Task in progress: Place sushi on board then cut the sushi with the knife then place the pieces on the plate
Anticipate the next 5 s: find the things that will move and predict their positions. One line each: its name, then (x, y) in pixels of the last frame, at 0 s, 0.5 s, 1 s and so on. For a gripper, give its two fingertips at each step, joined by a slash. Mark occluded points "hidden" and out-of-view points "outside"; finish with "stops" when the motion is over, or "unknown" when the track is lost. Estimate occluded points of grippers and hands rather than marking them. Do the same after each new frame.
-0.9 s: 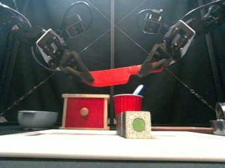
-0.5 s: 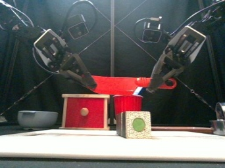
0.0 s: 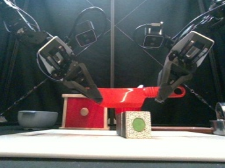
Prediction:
red plastic knife: (131, 96) (132, 100) (133, 102) (133, 104) (134, 116) (134, 121) (132, 108) (135, 97) (135, 101) (136, 114) (137, 120)
robot's left gripper: (103, 97)/(102, 94) (103, 100)/(102, 97) (104, 102)/(102, 100) (104, 105)/(102, 103) (103, 116)/(101, 115) (102, 123)/(102, 123) (105, 105)/(104, 103) (103, 96)/(101, 93) (102, 101)/(100, 98) (101, 114)/(98, 112) (103, 122)/(101, 121)
robot's right gripper: (157, 96)/(156, 96) (158, 100)/(158, 101) (159, 103)/(158, 104) (159, 106)/(158, 106) (163, 120)/(162, 120) (161, 125)/(160, 125) (157, 109)/(157, 109) (163, 100)/(162, 101) (164, 104)/(164, 105) (167, 117)/(166, 117) (169, 123)/(168, 124)

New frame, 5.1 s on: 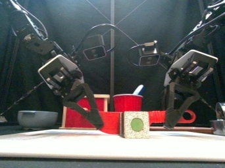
red plastic knife: (137, 121) (136, 121) (135, 106) (138, 93) (139, 96) (140, 97) (140, 98) (140, 98) (140, 98) (140, 101) (140, 109)
robot's left gripper: (103, 122)/(101, 122) (103, 123)/(101, 122) (105, 105)/(103, 103) (105, 94)/(102, 90) (106, 97)/(103, 94) (105, 96)/(102, 92) (105, 101)/(102, 98) (105, 98)/(102, 94) (105, 98)/(102, 94) (105, 101)/(102, 98) (103, 110)/(100, 108)
robot's right gripper: (168, 123)/(168, 124) (165, 123)/(165, 123) (161, 107)/(160, 107) (165, 94)/(164, 95) (168, 98)/(167, 99) (169, 98)/(169, 99) (170, 102)/(169, 103) (168, 99)/(167, 100) (168, 99)/(167, 100) (168, 100)/(167, 101) (170, 110)/(169, 111)

